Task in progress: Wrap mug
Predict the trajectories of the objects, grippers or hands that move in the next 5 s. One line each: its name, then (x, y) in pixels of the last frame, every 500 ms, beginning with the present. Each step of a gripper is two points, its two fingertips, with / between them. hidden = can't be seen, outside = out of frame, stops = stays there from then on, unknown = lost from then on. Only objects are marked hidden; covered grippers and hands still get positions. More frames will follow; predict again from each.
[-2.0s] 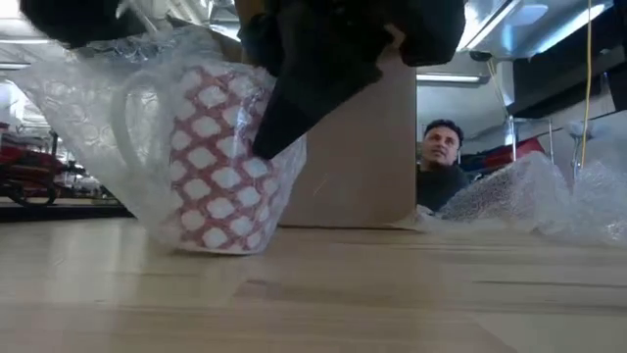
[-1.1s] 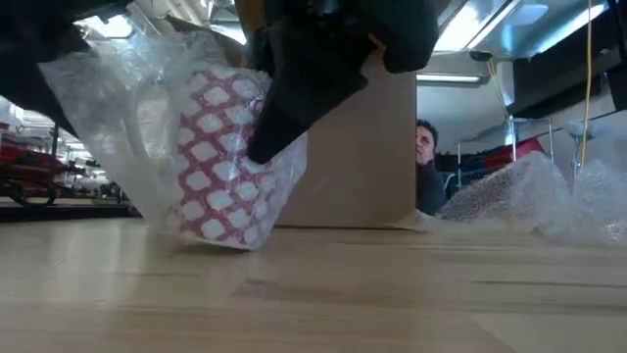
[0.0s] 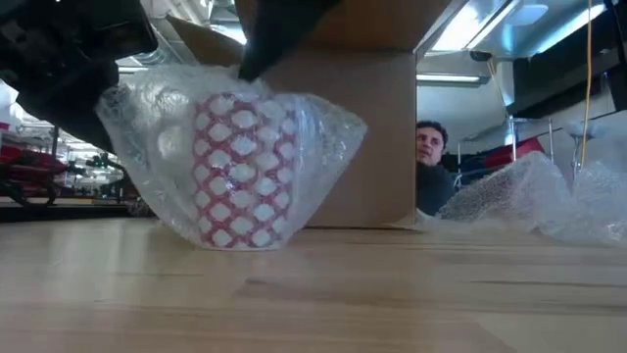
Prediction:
red lattice-patterned mug: (242, 171) (240, 171) (237, 171) (241, 171) (243, 171) (245, 170) (249, 169) (249, 169) (253, 169) (258, 170) (259, 170)
clear bubble wrap sheet: (227, 154) (221, 154) (209, 153) (214, 149) (224, 154) (236, 160) (237, 157) (229, 157) (233, 157) (243, 158) (245, 157)
left gripper: (144, 167)/(148, 157) (139, 169)/(144, 159) (136, 168)/(141, 158) (140, 167)/(145, 157) (142, 166)/(147, 156) (147, 164)/(153, 154) (149, 163)/(154, 153) (148, 161)/(153, 152) (151, 158)/(155, 148) (155, 154)/(160, 144) (157, 150)/(162, 141)
right gripper: (245, 79)/(257, 71) (289, 96)/(297, 79) (251, 134)/(257, 108) (243, 84)/(252, 74) (212, 98)/(230, 88) (213, 144)/(237, 124) (288, 77)/(296, 67) (341, 108)/(338, 95) (300, 112)/(302, 102) (255, 100)/(267, 94) (281, 106)/(291, 96)

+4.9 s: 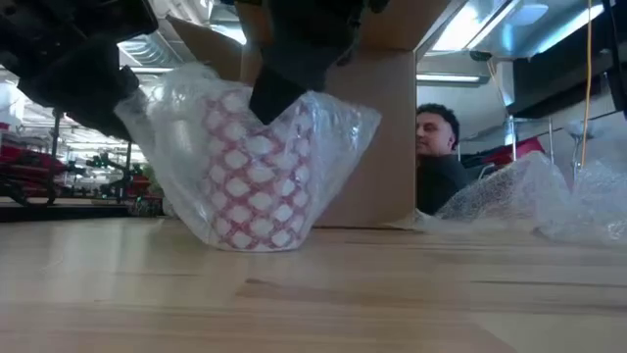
red lattice-patterned mug: (258, 170) (262, 170) (262, 170) (263, 169) (265, 169) (264, 170) (262, 171) (261, 171) (262, 170) (267, 168) (273, 166)
left gripper: (157, 150)/(162, 141) (157, 150)/(162, 141) (150, 151)/(155, 141) (152, 150)/(157, 140) (156, 150)/(161, 140) (157, 149)/(161, 140) (155, 149)/(160, 139) (154, 149)/(159, 139) (153, 149)/(158, 137) (153, 149)/(157, 124) (154, 150)/(156, 110)
right gripper: (265, 124)/(276, 113) (323, 60)/(331, 51) (358, 139)/(351, 123) (309, 121)/(316, 114) (286, 131)/(297, 126) (266, 104)/(277, 98) outside outside outside outside outside

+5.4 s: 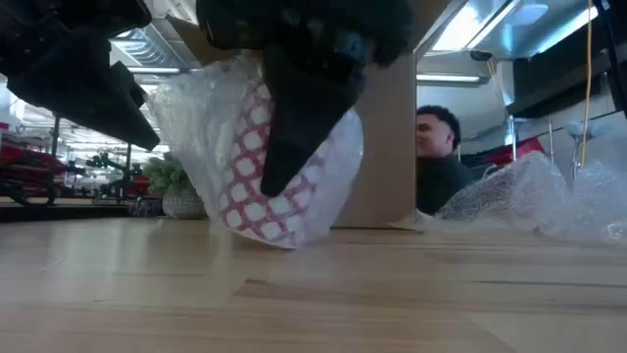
open cardboard box: (324, 120) (324, 120) (324, 120) (321, 119) (313, 119) (308, 119) stops
left gripper: (154, 150)/(155, 100) (152, 150)/(151, 98) (149, 150)/(147, 96) (148, 150)/(144, 95) stops
right gripper: (270, 195)/(299, 167) outside outside outside outside (309, 126)/(323, 116) (305, 132)/(331, 123) outside outside outside outside

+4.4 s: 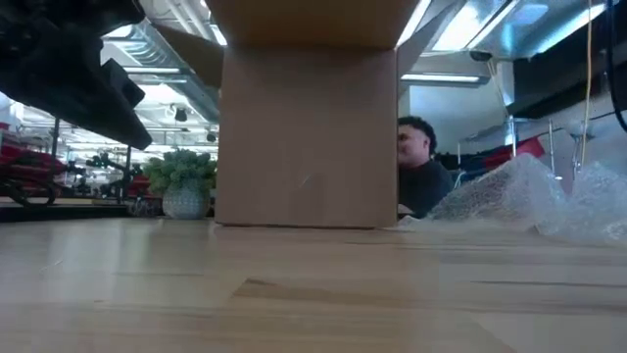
clear bubble wrap sheet: (535, 201) (535, 201) (535, 201) (527, 203) (420, 190) (289, 167) (311, 181) (333, 194) (318, 204) (289, 203) (296, 187)
left gripper: (145, 149)/(142, 94) (145, 148)/(142, 93) (145, 147)/(142, 92) (146, 145)/(143, 91) (147, 114)/(138, 70) (152, 92)/(137, 48) (175, 113)/(159, 66) (199, 134)/(181, 83) (162, 191)/(235, 162) (83, 127)/(108, 113) (159, 118)/(181, 98)
right gripper: outside outside (619, 218)/(625, 208) (543, 220)/(552, 210) (418, 172)/(430, 164) (299, 106)/(319, 101) (350, 72)/(370, 65) (402, 37)/(421, 29) (431, 206)/(480, 201) (413, 221)/(441, 216) (410, 221)/(436, 215)

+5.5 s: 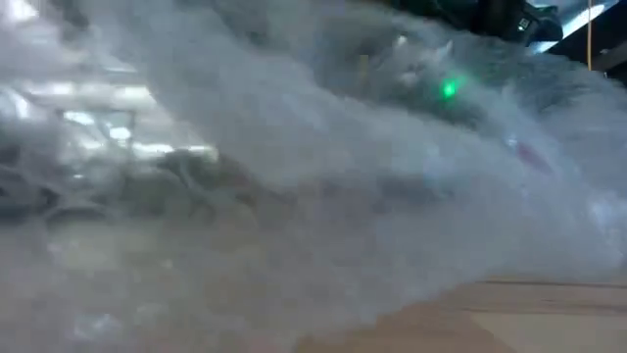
clear bubble wrap sheet: (304, 172) (304, 178) (304, 172) (308, 171) (297, 190) (294, 192) (299, 186) (279, 167) (269, 255) (278, 257) (295, 250)
left gripper: (235, 108)/(255, 83) (238, 132)/(261, 108) (263, 131)/(278, 113) (274, 141)/(290, 131) (192, 190)/(250, 173) (109, 209)/(185, 205) (142, 144)/(155, 137) (15, 10)/(39, 5) outside (0, 201)/(25, 196) (20, 219)/(52, 217)
right gripper: (407, 221)/(431, 214) (405, 221)/(430, 214) (404, 221)/(429, 214) (404, 221)/(429, 214) (396, 223)/(423, 215) (386, 217)/(429, 212) (358, 172)/(392, 172) (364, 233)/(389, 225) (359, 235)/(385, 226) (354, 235)/(383, 226) (368, 168)/(391, 176)

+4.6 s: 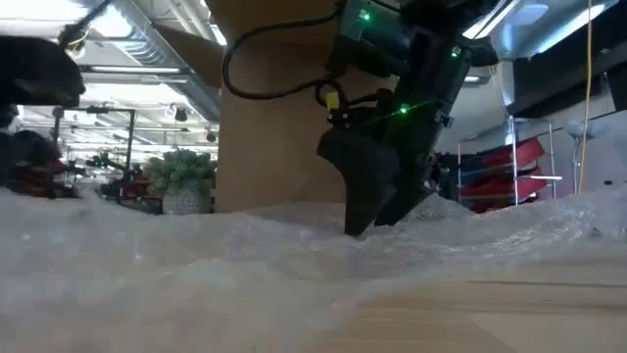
clear bubble wrap sheet: (279, 258) (299, 248) (302, 246) stops
red swirl-patterned mug: hidden hidden hidden hidden hidden (423, 65) (339, 120) (271, 166) stops
left gripper: (0, 201)/(25, 196) (25, 224)/(59, 222) (78, 202)/(95, 199) (82, 201)/(98, 198) (94, 196)/(107, 193) (94, 196)/(107, 193) (94, 196)/(107, 193) (94, 196)/(107, 193) (90, 197)/(103, 194) (81, 198)/(96, 188) (113, 192)/(128, 144)
right gripper: (353, 235)/(382, 226) (371, 151)/(394, 164) outside outside outside outside outside (297, 141)/(316, 132) (335, 96)/(355, 115) (491, 120)/(505, 117) (549, 183)/(575, 180)

